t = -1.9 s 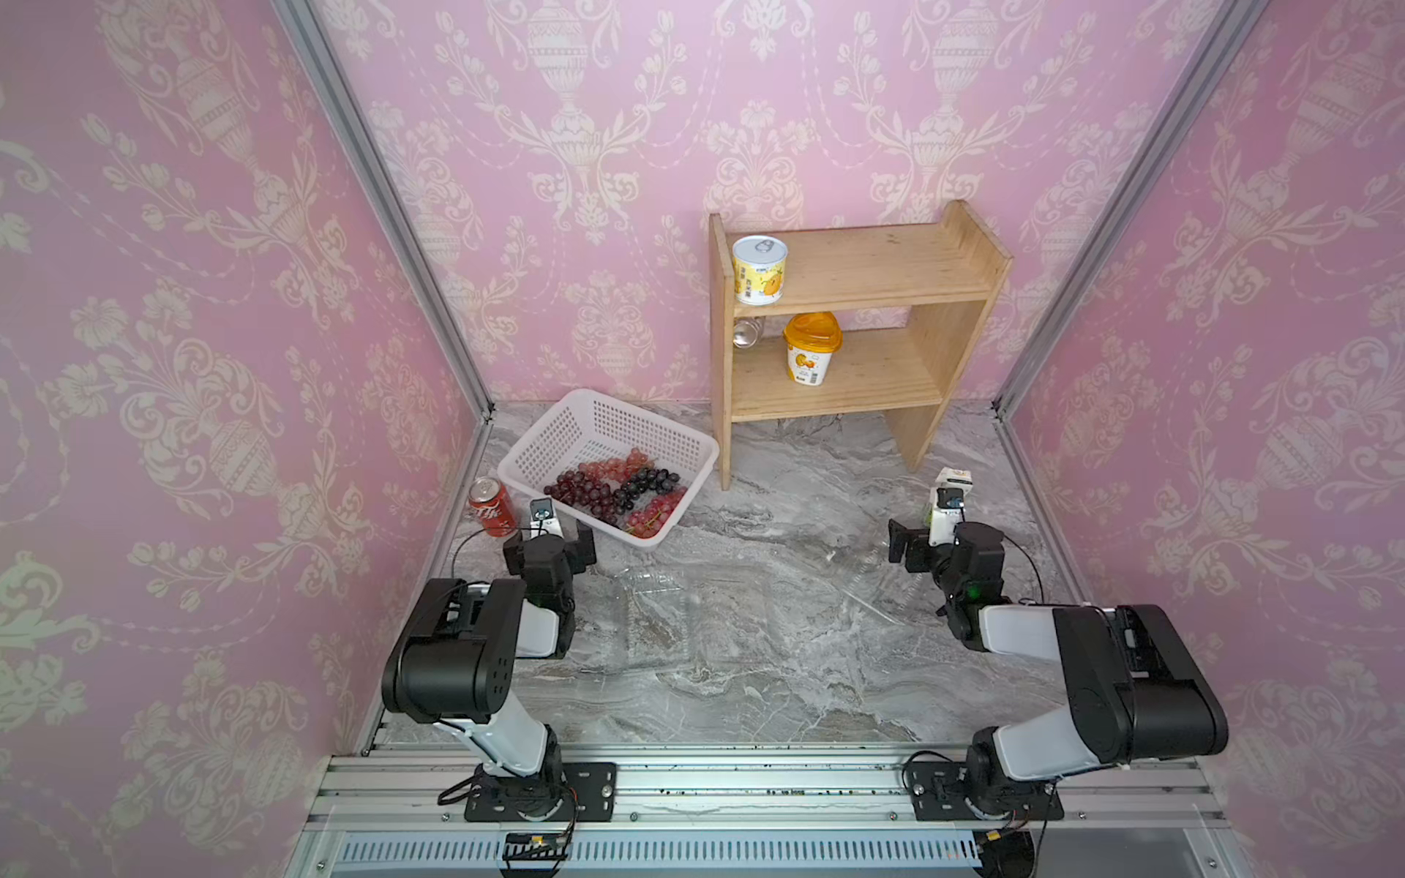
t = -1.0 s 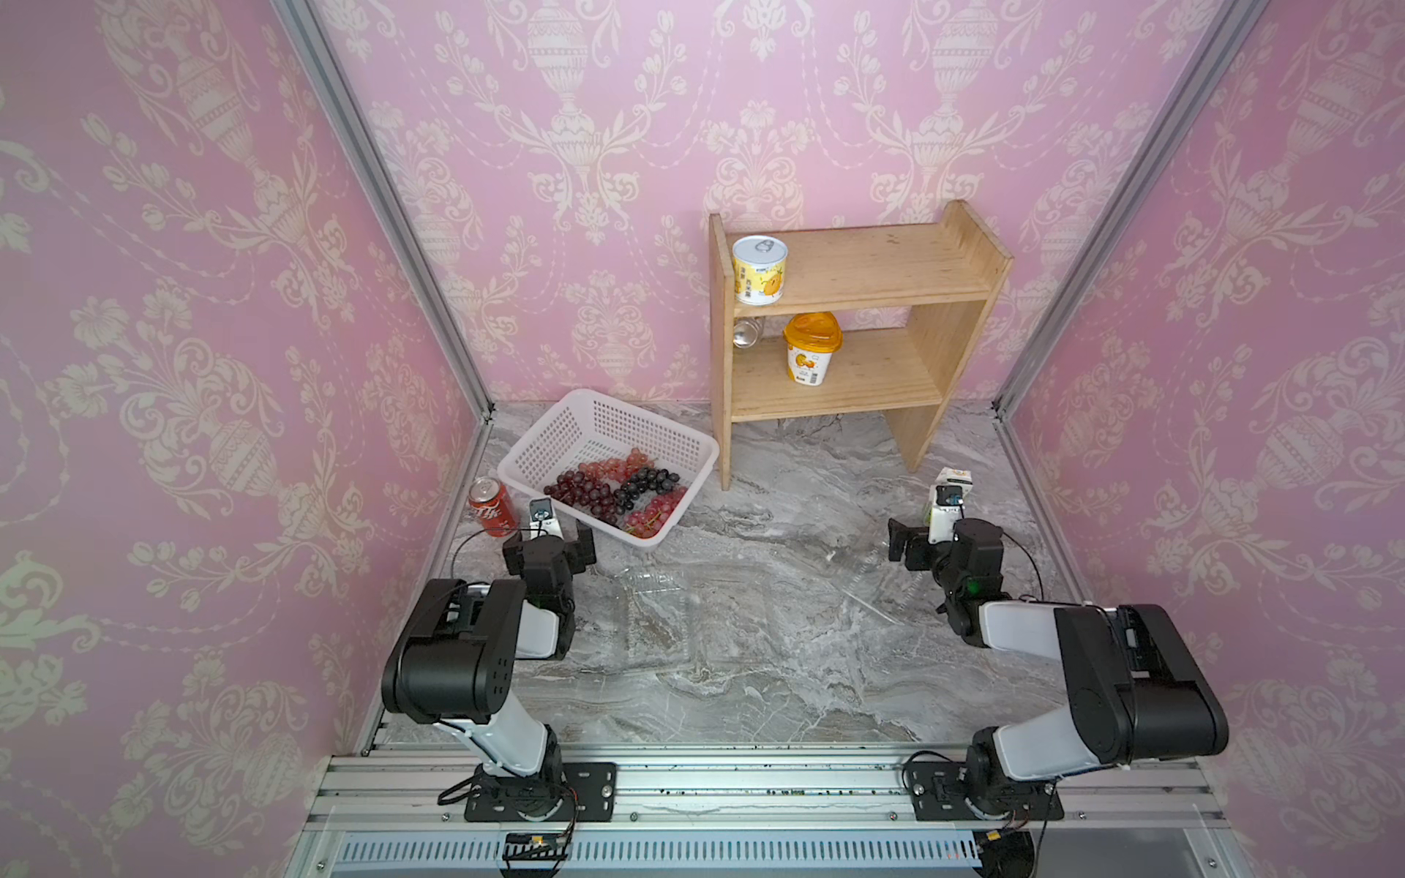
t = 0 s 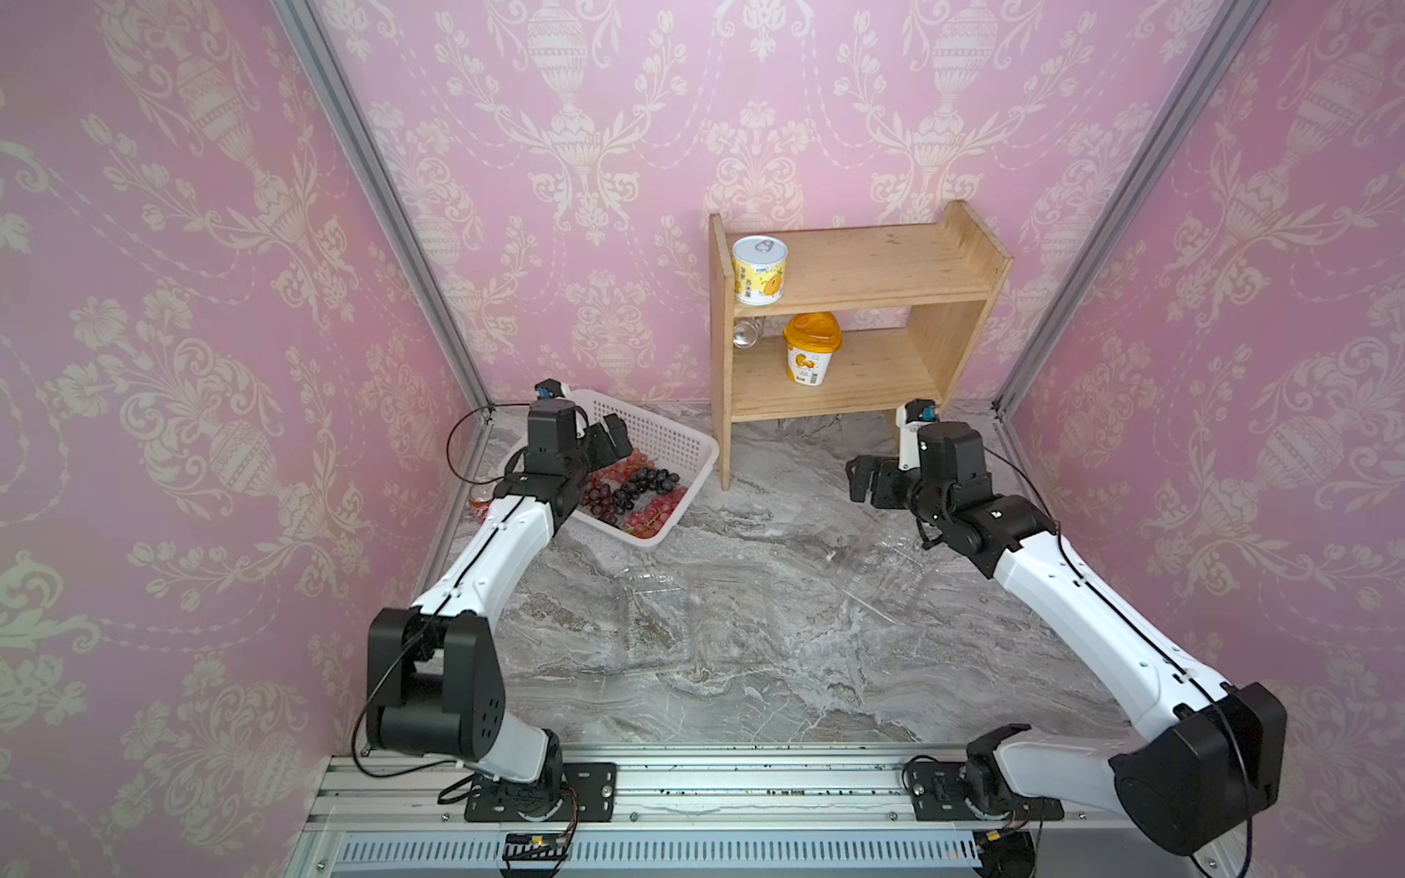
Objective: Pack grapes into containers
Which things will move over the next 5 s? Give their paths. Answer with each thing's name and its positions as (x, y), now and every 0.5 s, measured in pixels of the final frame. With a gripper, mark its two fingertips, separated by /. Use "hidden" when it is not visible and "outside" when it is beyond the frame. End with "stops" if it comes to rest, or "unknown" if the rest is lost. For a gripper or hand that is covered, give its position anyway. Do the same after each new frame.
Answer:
black grape bunch: (643, 485) (643, 485) (643, 485) (643, 485) (643, 485) (643, 483) (640, 476) (637, 457) (635, 454) (627, 458) (621, 461)
robot's left gripper: (576, 444)/(624, 425) (627, 470)/(664, 443) (640, 481)/(665, 457) (636, 477)/(653, 460) (636, 479)/(647, 470) (636, 470)/(642, 465) (635, 463)/(641, 458) (627, 442)/(635, 437) (624, 436)/(632, 431) (609, 441)/(617, 436) (609, 450)/(617, 445)
robot's right gripper: (848, 466)/(904, 468) (785, 498)/(839, 482) (779, 504)/(833, 487) (780, 507)/(835, 489) (783, 509)/(837, 491) (783, 509)/(838, 491) (782, 511)/(836, 493) (763, 515)/(816, 498) (673, 506)/(709, 492) (658, 490)/(689, 481) (654, 475)/(682, 466)

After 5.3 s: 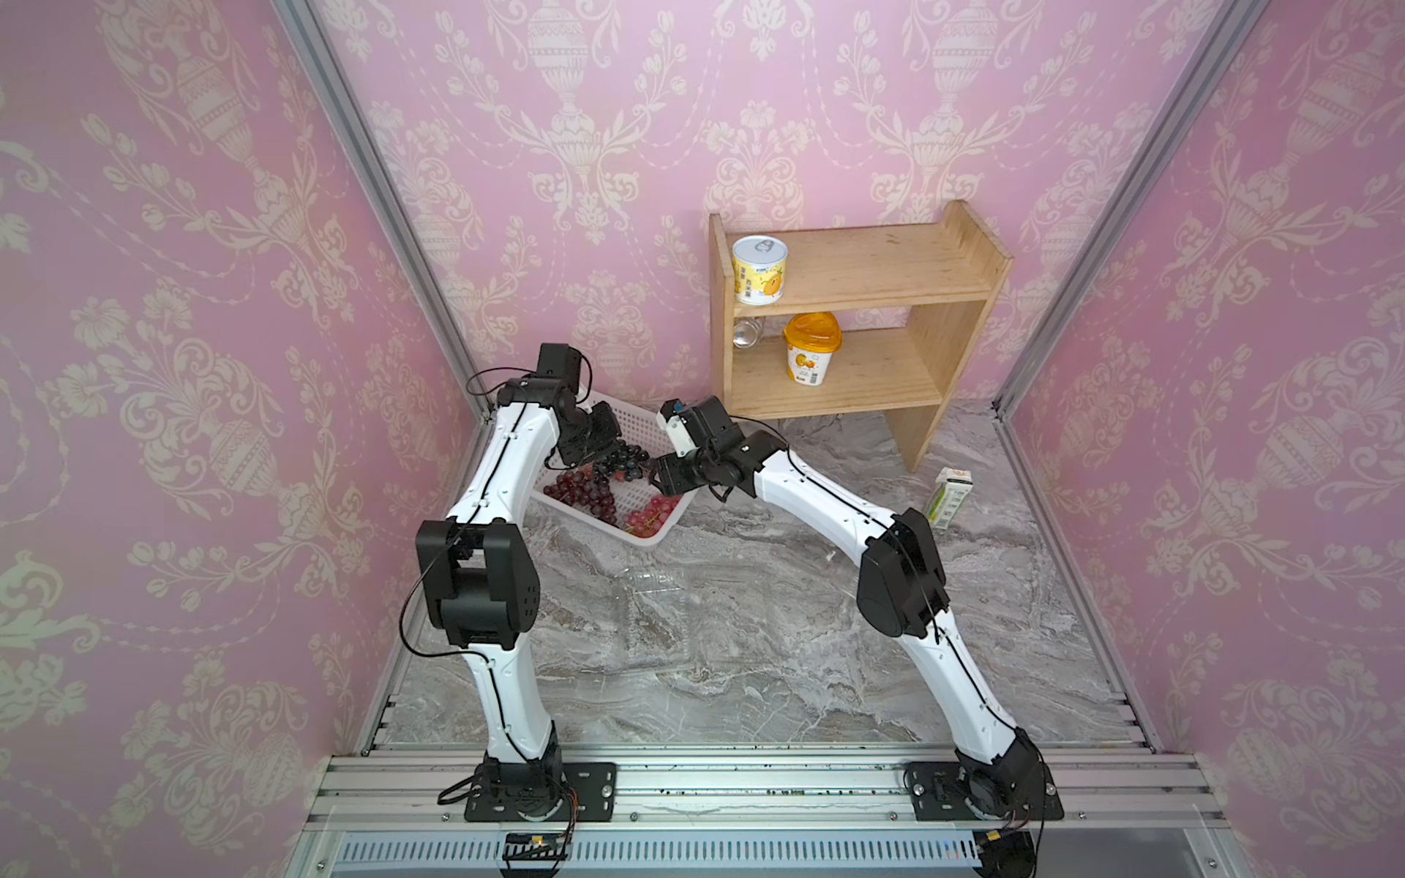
black grape bunch: (621, 461) (623, 465) (622, 464) (621, 463) (621, 464) (621, 465) (620, 468) (619, 483) (619, 494) (664, 464) (709, 435)
robot's left gripper: (609, 450)/(617, 445) (610, 455)/(618, 450) (610, 454)/(618, 450) (610, 454)/(618, 449) (609, 454)/(617, 449) (610, 457)/(618, 452) (610, 457)/(618, 452) (609, 460)/(619, 454) (599, 463)/(626, 446) (577, 447)/(620, 418) (581, 448)/(622, 417)
robot's right gripper: (651, 477)/(676, 469) (643, 484)/(665, 476) (643, 485)/(661, 478) (644, 489)/(659, 483) (644, 488)/(656, 483) (644, 482)/(653, 479) (644, 482)/(648, 480) (648, 485)/(648, 485) (655, 491)/(655, 491) (657, 441)/(658, 440) (723, 416)/(723, 415)

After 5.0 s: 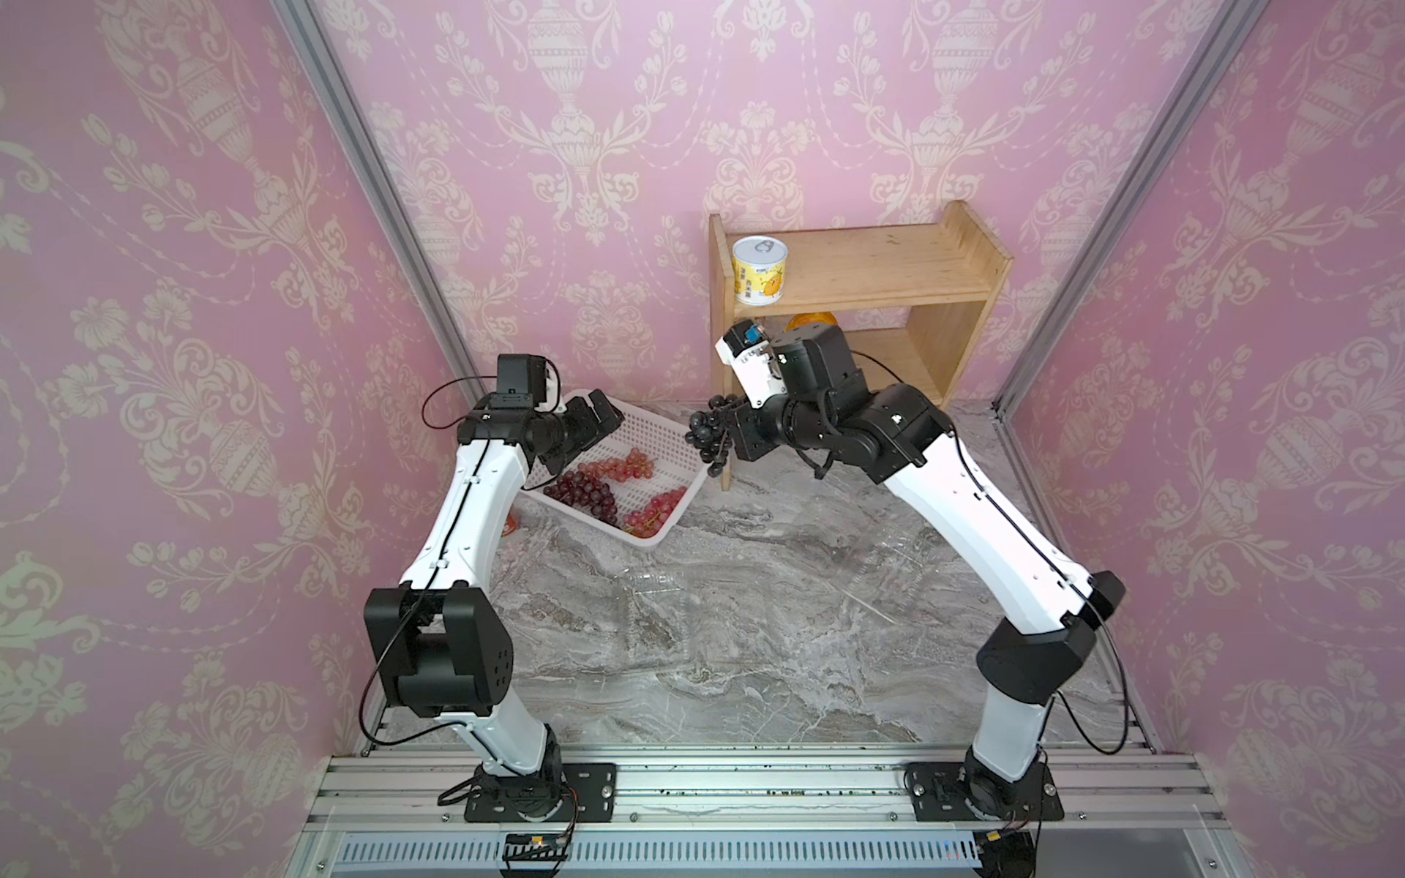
black grape bunch: (709, 435) (805, 479) (871, 504) (886, 529) (894, 550) (896, 562) stops
robot's left gripper: (581, 448)/(622, 417) (616, 463)/(660, 438) (663, 481)/(708, 465) (665, 480)/(710, 464) (668, 482)/(712, 466) (670, 484)/(714, 469) (670, 485)/(715, 469) (669, 483)/(714, 468) (618, 481)/(660, 454) (592, 463)/(622, 432) (599, 441)/(622, 416)
robot's right gripper: (722, 416)/(723, 415) (824, 477)/(825, 477) (894, 488)/(896, 488) (913, 522)/(914, 522) (913, 545)/(914, 545) (908, 576)/(909, 576) (892, 585)/(893, 585) (885, 564)/(910, 571) (822, 514)/(867, 517) (711, 496)/(752, 479) (686, 498)/(728, 473)

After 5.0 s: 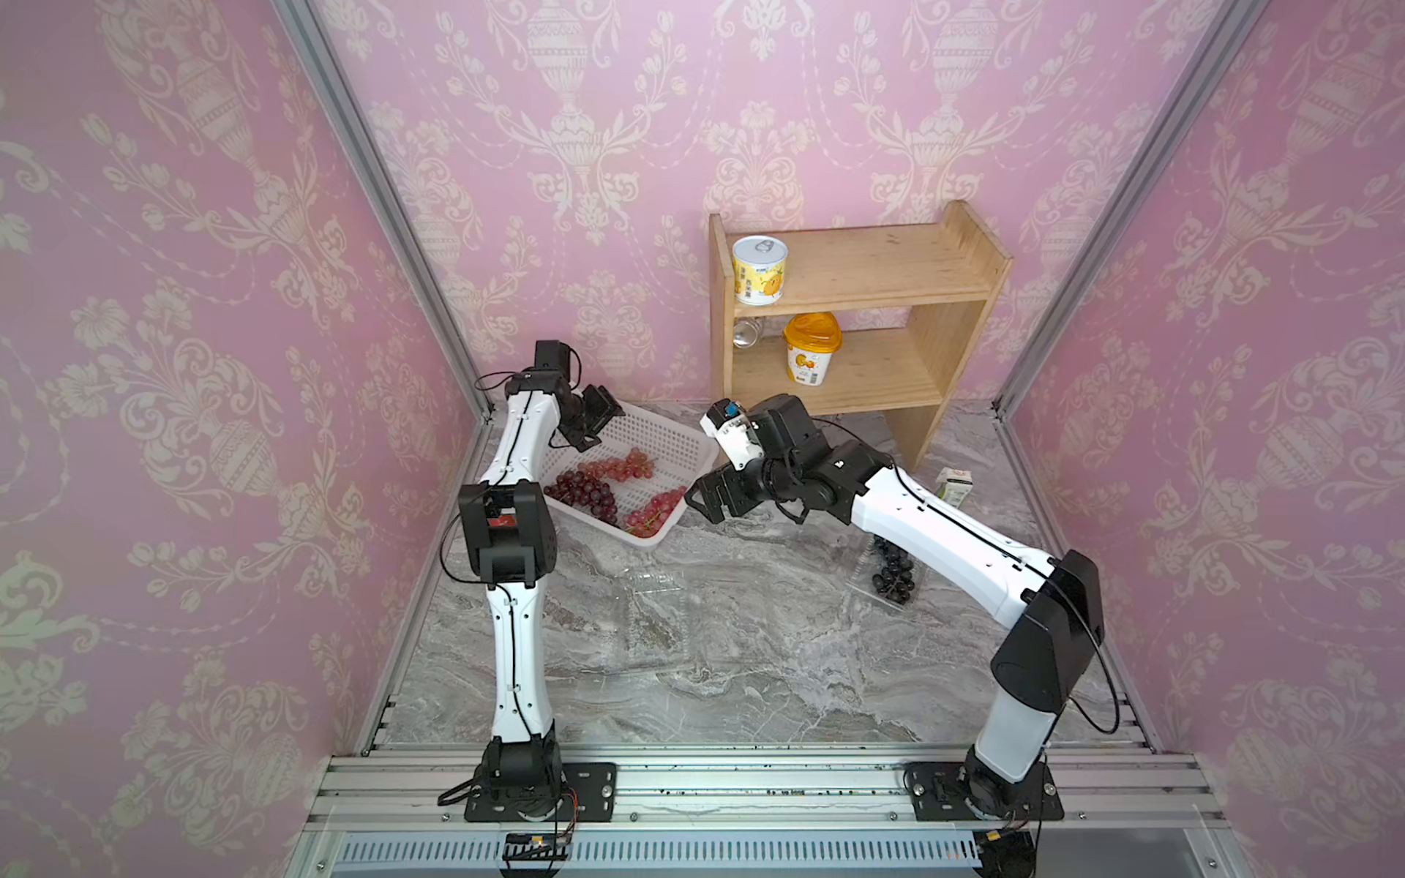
robot's left gripper: (599, 438)/(622, 413) (589, 478)/(613, 453) (588, 461)/(608, 441) (593, 468)/(609, 451) (597, 466)/(608, 454) (596, 457)/(607, 446) (595, 461)/(606, 450) stops

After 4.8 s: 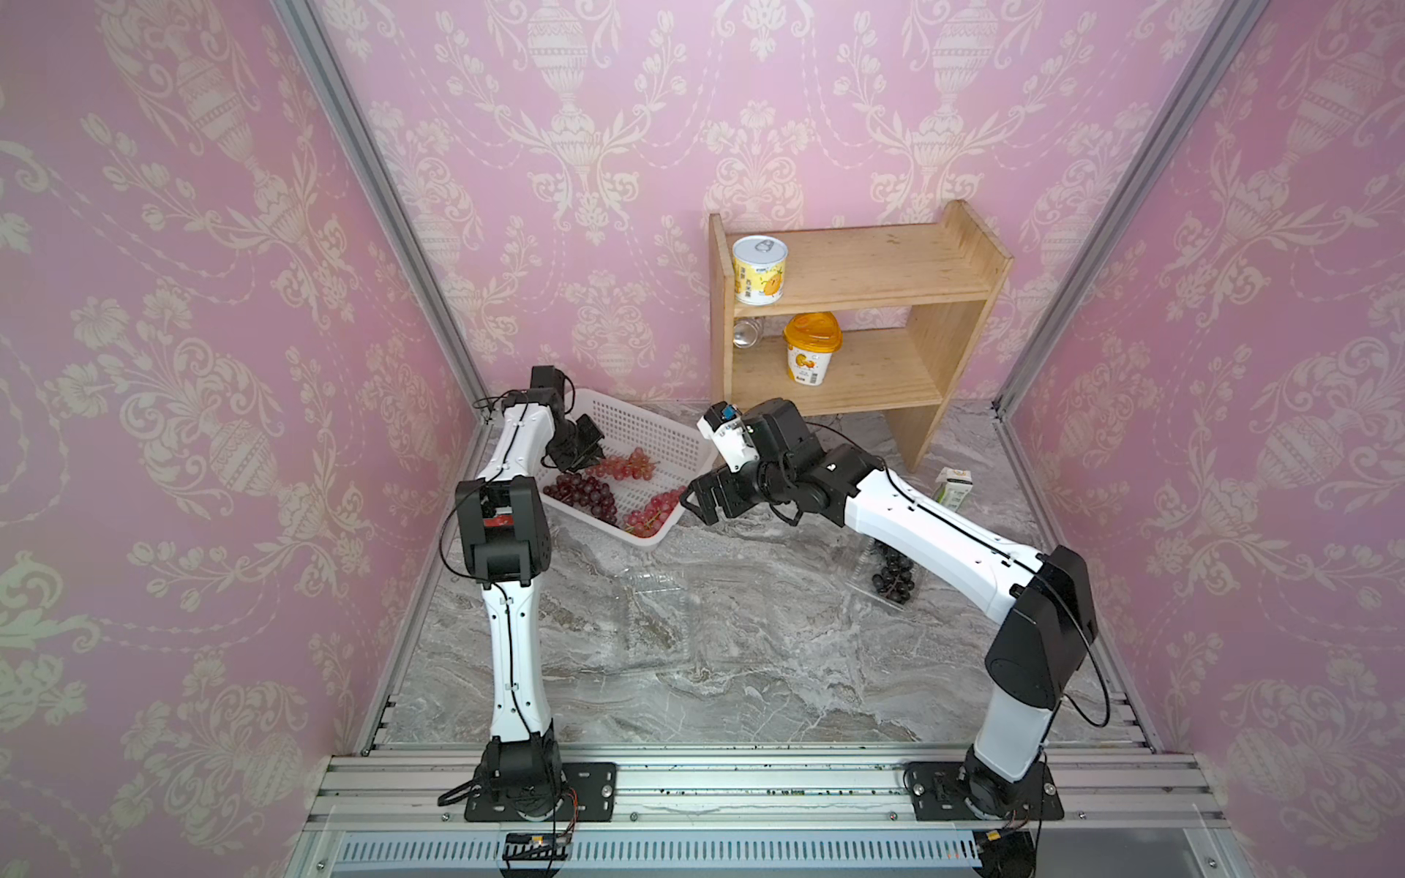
light red grape bunch: (621, 465) (621, 465) (619, 465) (619, 465) (617, 464) (613, 456) (610, 432) (625, 426) (687, 451) (774, 489) (843, 500)
robot's left gripper: (596, 461)/(602, 456) (594, 460)/(597, 458) (593, 461)/(596, 458) (594, 459)/(595, 458) (594, 454)/(595, 453) (594, 446)/(595, 445) (588, 397)/(589, 397) (606, 398)/(607, 397) (661, 423)/(662, 422) (773, 461)/(775, 461) (847, 471)/(848, 471)
robot's right gripper: (681, 499)/(724, 476) (678, 499)/(721, 476) (679, 501)/(721, 478) (679, 502)/(721, 478) (679, 502)/(721, 478) (681, 505)/(725, 481) (701, 493)/(749, 469) (761, 494)/(815, 474) (851, 484)/(912, 486) (913, 507)/(975, 527) (951, 527)/(1007, 561)

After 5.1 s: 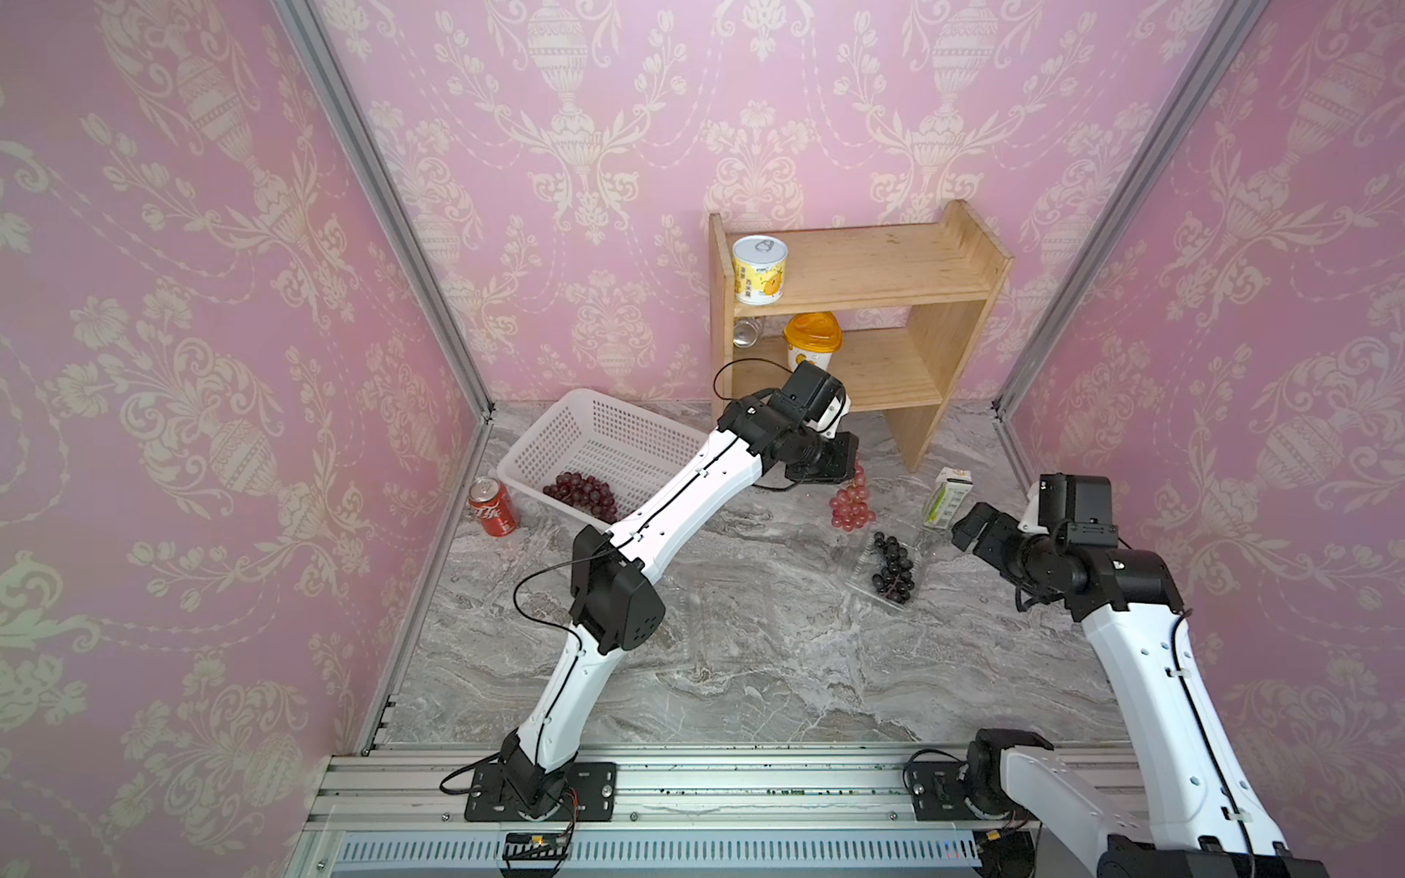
light red grape bunch: (852, 500) (858, 525) (865, 549) (870, 559) (875, 564) (872, 560) stops
robot's left gripper: (852, 474)/(853, 474) (866, 499)/(867, 500) (871, 522)/(872, 522) (873, 543)/(874, 543) (885, 554)/(886, 554) (880, 540)/(892, 542) (823, 492)/(872, 495) (735, 487)/(784, 480) (732, 523)/(779, 514) (745, 521)/(789, 508) (747, 527)/(792, 513)
robot's right gripper: (955, 527)/(1010, 564) (957, 535)/(1008, 574) (956, 537)/(1006, 576) (958, 539)/(1006, 579) (951, 544)/(998, 585) (946, 544)/(991, 584) (908, 538)/(951, 570) (850, 513)/(889, 541) (827, 513)/(865, 537) (860, 496)/(901, 519) (918, 551)/(954, 576)

